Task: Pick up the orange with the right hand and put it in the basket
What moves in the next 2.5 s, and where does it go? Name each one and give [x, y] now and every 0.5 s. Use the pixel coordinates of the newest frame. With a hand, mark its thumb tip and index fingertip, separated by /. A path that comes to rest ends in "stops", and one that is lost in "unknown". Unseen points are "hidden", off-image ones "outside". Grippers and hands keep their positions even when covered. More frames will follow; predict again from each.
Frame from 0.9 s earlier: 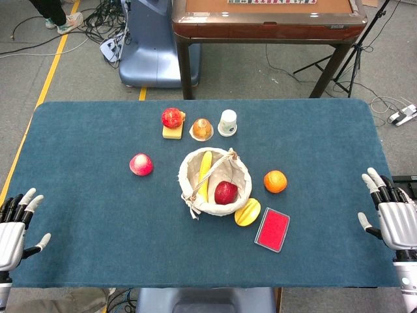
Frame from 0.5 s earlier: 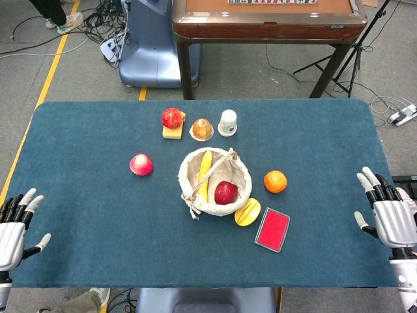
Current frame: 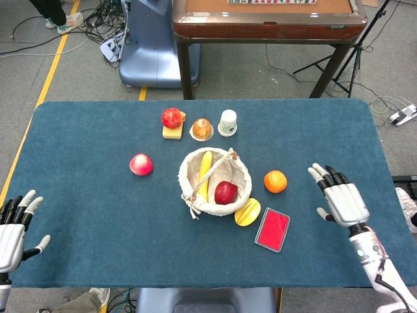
orange: [275, 181] [275, 181] [275, 182] [272, 181] [255, 184] [224, 185]
left robot hand: [48, 237]/[42, 198] [45, 238]/[37, 200] [42, 238]/[34, 200] stops
right robot hand: [319, 209]/[309, 170] [292, 201]/[280, 163] [280, 194]/[270, 170] [277, 194]/[267, 167] [262, 197]/[250, 168] [261, 197]/[249, 162]

